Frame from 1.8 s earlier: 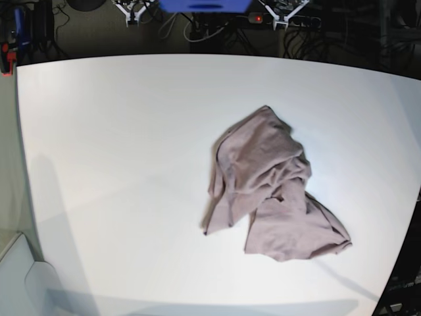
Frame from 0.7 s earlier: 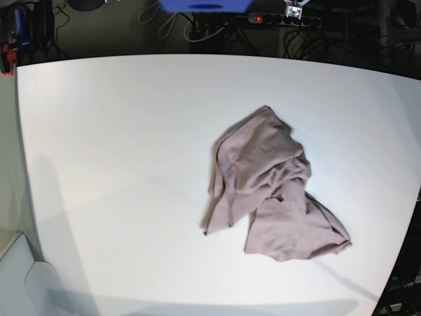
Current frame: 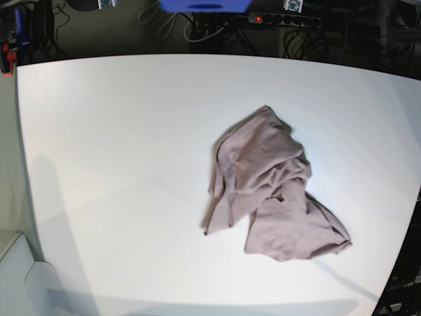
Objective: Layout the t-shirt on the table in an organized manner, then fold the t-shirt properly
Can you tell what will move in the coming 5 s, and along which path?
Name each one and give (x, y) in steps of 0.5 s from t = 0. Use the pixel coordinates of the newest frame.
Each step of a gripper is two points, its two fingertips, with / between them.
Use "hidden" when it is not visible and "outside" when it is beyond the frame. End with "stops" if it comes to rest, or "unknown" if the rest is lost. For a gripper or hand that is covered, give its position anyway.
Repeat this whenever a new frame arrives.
mauve t-shirt: (272, 192) (272, 192) (272, 192) (272, 192) (272, 192) (272, 192) (272, 192) (272, 192) (261, 209) (220, 221) (193, 225)
robot's left gripper: outside (309, 16)/(309, 16) (314, 24)/(314, 24) (327, 49)/(327, 49) (338, 85)/(338, 85) (348, 116)/(339, 117) (359, 105)/(336, 105) (369, 87)/(348, 91) (384, 86)/(364, 92) (387, 102)/(367, 108) (386, 137)/(365, 144)
robot's right gripper: outside (116, 5)/(115, 5) (112, 16)/(111, 17) (112, 41)/(111, 42) (131, 99)/(130, 99) (199, 167)/(175, 174) (221, 194)/(200, 201) (230, 190)/(211, 196) (208, 229)/(207, 230) (74, 286)/(73, 286) (81, 199)/(57, 192)

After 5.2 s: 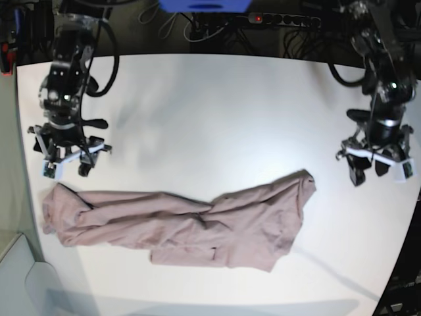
mauve t-shirt: (191, 224) (191, 224) (189, 223) (182, 213) (189, 210) (218, 213) (218, 213) (218, 213) (218, 213) (220, 224) (217, 226)
robot's left gripper: (375, 176)/(354, 183) (317, 193)/(297, 196) (293, 186)/(291, 187) (306, 229)/(304, 229) (332, 211)/(330, 211) (345, 232)/(343, 233) (356, 213)/(341, 230) (360, 193)/(344, 209) (354, 196)/(346, 203) (358, 192)/(358, 192) (363, 181)/(363, 181)
robot's right gripper: (86, 174)/(61, 167) (90, 127)/(65, 121) (91, 124)/(65, 118) (91, 140)/(66, 134) (107, 147)/(80, 143) (109, 148)/(83, 144) (117, 164)/(91, 164) (120, 179)/(96, 181) (115, 178)/(113, 178) (85, 258)/(83, 258) (105, 270)/(103, 270)

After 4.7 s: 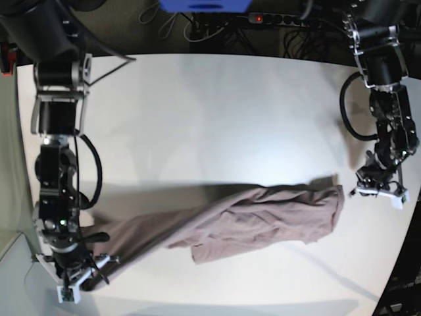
mauve t-shirt: (214, 228) (220, 224) (225, 221) (230, 214) (234, 204) (237, 190) (239, 177) stops
robot's left gripper: (362, 194)/(362, 194) (365, 181)/(364, 181) (381, 171)/(381, 172) (381, 162)/(381, 162) (383, 167)/(383, 167) (384, 169)/(384, 169) (385, 174)/(384, 174) (385, 183)/(385, 183) (348, 216)/(348, 216) (237, 229)/(233, 230) (237, 224)/(201, 230)
robot's right gripper: (87, 287)/(86, 287) (108, 266)/(89, 266) (77, 258)/(53, 258) (121, 238)/(98, 239) (164, 210)/(140, 217) (207, 155)/(183, 172) (137, 167)/(108, 177) (124, 123)/(96, 132) (109, 113)/(107, 114) stops

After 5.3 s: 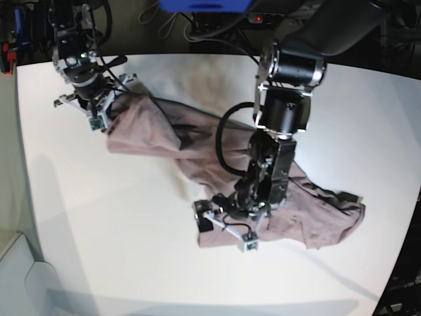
mauve t-shirt: (239, 177) (239, 177) (230, 195) (224, 212) (229, 231) (208, 243) (212, 242) (220, 240) (221, 241) (220, 238) (214, 228)
robot's left gripper: (235, 217)/(200, 223) (229, 209)/(209, 213) (224, 231)/(223, 231) (234, 299)/(232, 299) outside outside outside outside outside outside outside
robot's right gripper: (108, 115)/(107, 115) (108, 115)/(107, 115) (109, 115)/(107, 115) (110, 110)/(109, 110) (96, 100)/(95, 100) (104, 112)/(103, 112) (103, 119)/(102, 120) (141, 181)/(123, 184) (176, 195)/(160, 201) (182, 203)/(167, 209) (166, 200)/(165, 201)

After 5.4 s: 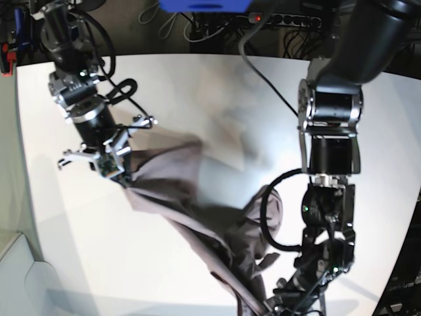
mauve t-shirt: (209, 221) (193, 233) (178, 212) (171, 203) stops
robot's left gripper: outside outside (245, 308)/(244, 309) (256, 299)/outside (259, 258)/(226, 274) (247, 248)/(214, 264) (235, 229)/(202, 243) (214, 228)/(198, 235) (220, 227)/(204, 234) (233, 233)/(218, 243) (231, 237)/(227, 240)
robot's right gripper: (126, 185)/(124, 186) (55, 167)/(54, 168) (48, 143)/(47, 143) (53, 117)/(52, 117) (53, 116)/(52, 117) (53, 120)/(51, 120) (53, 119)/(51, 119) (53, 119)/(52, 119) (55, 116)/(54, 116) (56, 113)/(54, 113) (55, 111)/(54, 111)

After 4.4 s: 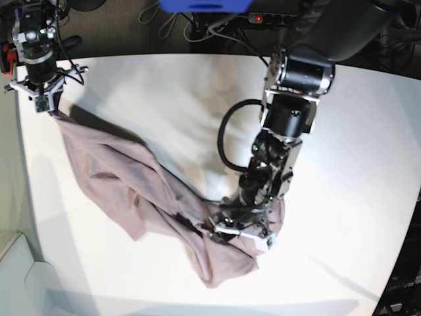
mauve t-shirt: (169, 201) (169, 201) (169, 199) (187, 182) (206, 164) (210, 155) (213, 152) (215, 150) (215, 150) (215, 148) (214, 145)
robot's left gripper: (231, 232)/(216, 241) (232, 236)/(225, 241) (228, 232)/(228, 233) (319, 196)/(319, 196) (353, 114)/(353, 115) (347, 92)/(347, 93) (363, 73)/(365, 85) (350, 143)/(352, 154) (320, 152)/(320, 152) (328, 135)/(328, 135) (352, 112)/(352, 113)
robot's right gripper: (55, 114)/(54, 115) (55, 111)/(54, 112) (55, 118)/(54, 118) (52, 136)/(51, 136) (59, 127)/(58, 127) (66, 116)/(62, 117) (49, 112)/(35, 112) (81, 157)/(69, 159) (82, 205)/(81, 205) (116, 216)/(115, 216) (96, 209)/(95, 209)

